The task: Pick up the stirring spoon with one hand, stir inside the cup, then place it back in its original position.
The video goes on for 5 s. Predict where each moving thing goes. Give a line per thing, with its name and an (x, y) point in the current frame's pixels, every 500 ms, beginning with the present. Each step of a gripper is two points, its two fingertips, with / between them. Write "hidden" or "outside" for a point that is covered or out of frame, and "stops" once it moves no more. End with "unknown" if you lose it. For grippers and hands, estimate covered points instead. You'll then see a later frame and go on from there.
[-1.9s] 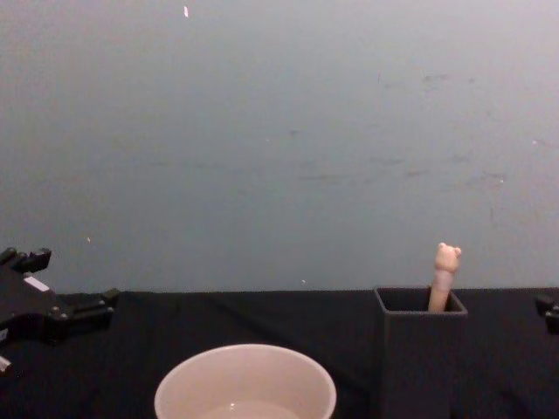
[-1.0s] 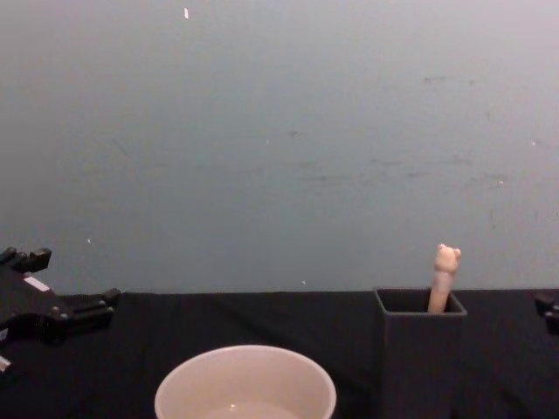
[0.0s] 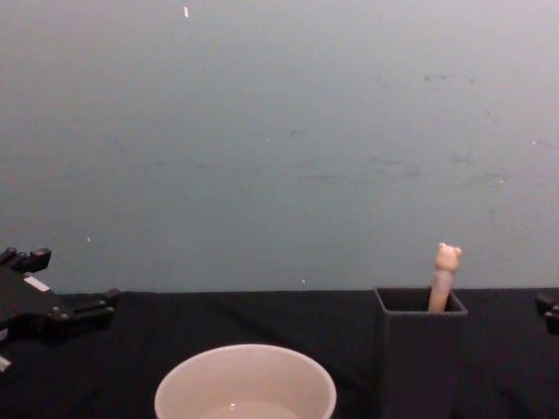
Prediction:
spoon with pink bear handle: (433, 332) (433, 332) (433, 332) (433, 332) (433, 332) (433, 332) (433, 332) (433, 332) (433, 332) (430, 284) (409, 248)
robot's right gripper: (546, 304)/outside (545, 304)/outside (515, 286)/outside (464, 282)/(519, 260) (417, 273)/(471, 256) (400, 277)/(455, 260) (405, 273)/(449, 260) (420, 269)/(439, 263) (424, 268)/(436, 264) (414, 224)/(426, 219) (426, 143)/(438, 138)

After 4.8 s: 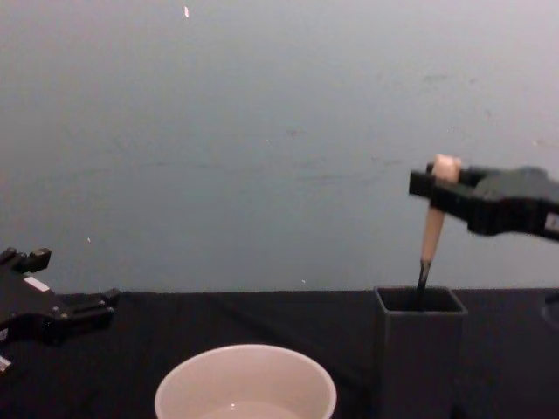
spoon with pink bear handle: (428, 255) (381, 238) (333, 221) (281, 263) (251, 319) (246, 344) (263, 350) (282, 352) (275, 350) (269, 348) (259, 351)
robot's right gripper: (419, 183)/(430, 177) (424, 104)/(436, 99) (342, 111)/(353, 104) (257, 194)/(267, 183) (226, 260)/(236, 247) (218, 283)/(228, 271) (243, 285)/(252, 272) (257, 295)/(267, 282) (205, 305)/(216, 290) (224, 281)/(235, 268) (253, 288)/(264, 276)

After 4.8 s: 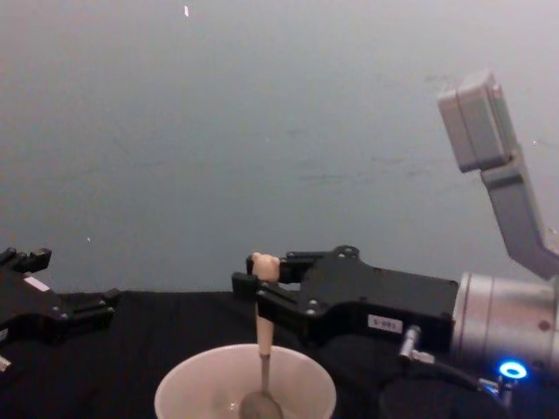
spoon with pink bear handle: (265, 347) (249, 356) (234, 365) (236, 353) (268, 350) (267, 350) (244, 352) (232, 352) (265, 345) (283, 357) (252, 370)
robot's right gripper: (242, 283)/(253, 271) (262, 299)/(273, 286) (216, 309)/(227, 294) (214, 282)/(225, 270) (246, 279)/(256, 267) (265, 294)/(276, 282) (210, 308)/(222, 294) (212, 281)/(223, 269) (244, 274)/(255, 263) (273, 288)/(284, 276) (226, 306)/(238, 292)

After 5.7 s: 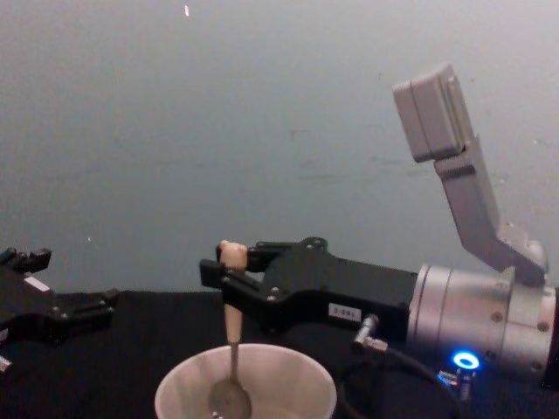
spoon with pink bear handle: (233, 335) (262, 328) (280, 263) (315, 216) (375, 198) (436, 180) (438, 232) (431, 282) (422, 315) (421, 324) (422, 326)
robot's right gripper: (210, 270)/(222, 259) (241, 263)/(252, 253) (249, 219)/(261, 210) (305, 110)/(316, 102) (385, 75)/(395, 68) (430, 105)/(439, 98) (433, 151)/(442, 143) (418, 217)/(427, 211) (407, 251)/(417, 245) (407, 262)/(417, 256) (407, 261)/(417, 255)

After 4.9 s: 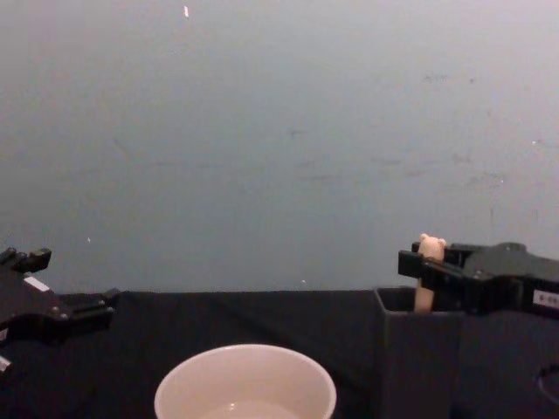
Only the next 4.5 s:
spoon with pink bear handle: (422, 326) (424, 330) (425, 332) (428, 332) stops
robot's right gripper: (407, 261)/(417, 255) (400, 262)/(420, 250) (389, 269)/(430, 244) (388, 271)/(432, 244) (394, 208)/(440, 186) (479, 189)/(541, 179) (475, 290)/(537, 278) (474, 288)/(537, 276) stops

